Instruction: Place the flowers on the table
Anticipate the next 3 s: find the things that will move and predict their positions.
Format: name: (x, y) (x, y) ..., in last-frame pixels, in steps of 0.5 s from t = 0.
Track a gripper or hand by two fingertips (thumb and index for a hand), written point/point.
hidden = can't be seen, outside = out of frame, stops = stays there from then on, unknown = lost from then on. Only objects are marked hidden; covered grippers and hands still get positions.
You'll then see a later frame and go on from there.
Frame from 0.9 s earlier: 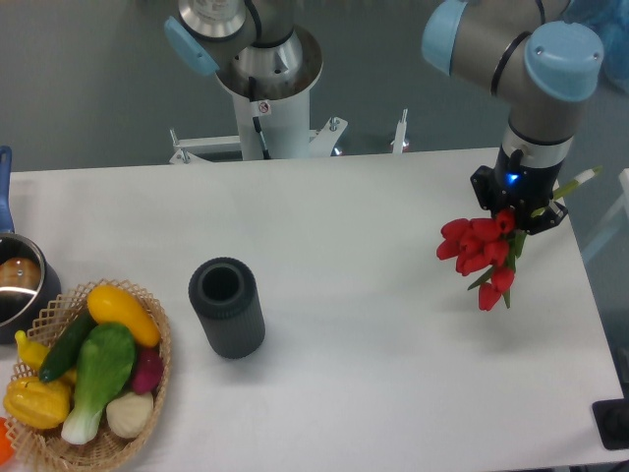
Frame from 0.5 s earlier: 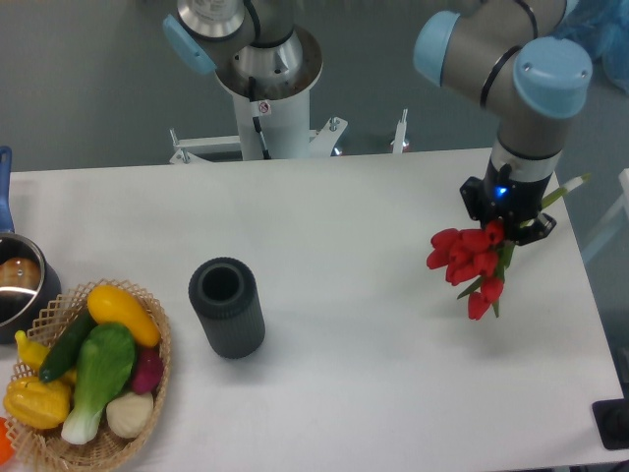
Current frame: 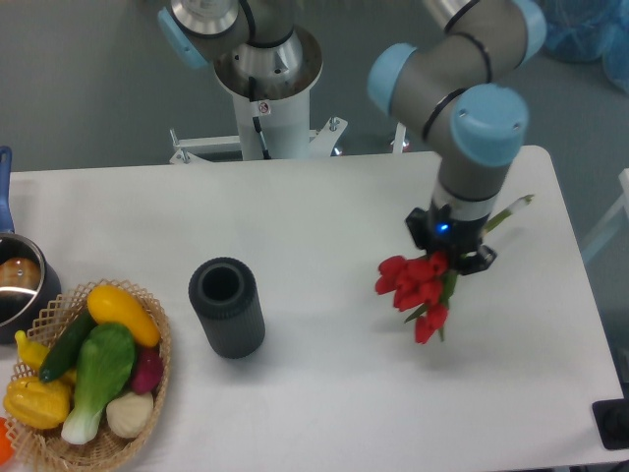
red tulip bouquet: (434, 278) (375, 297) (366, 313) (362, 321) stops
dark ribbed cylindrical vase: (227, 308) (227, 308) (227, 308) (227, 308) (223, 294) (209, 270) (209, 270)
human hand: outside outside outside (217, 453)/(204, 433) (249, 330)/(194, 306) (255, 357)/(200, 329) outside
gripper: (442, 267)/(442, 267) (381, 290)/(381, 290) (384, 302)/(347, 277) (412, 309)/(363, 280) (438, 301)/(386, 274) (469, 288)/(417, 262) (487, 278)/(435, 252)

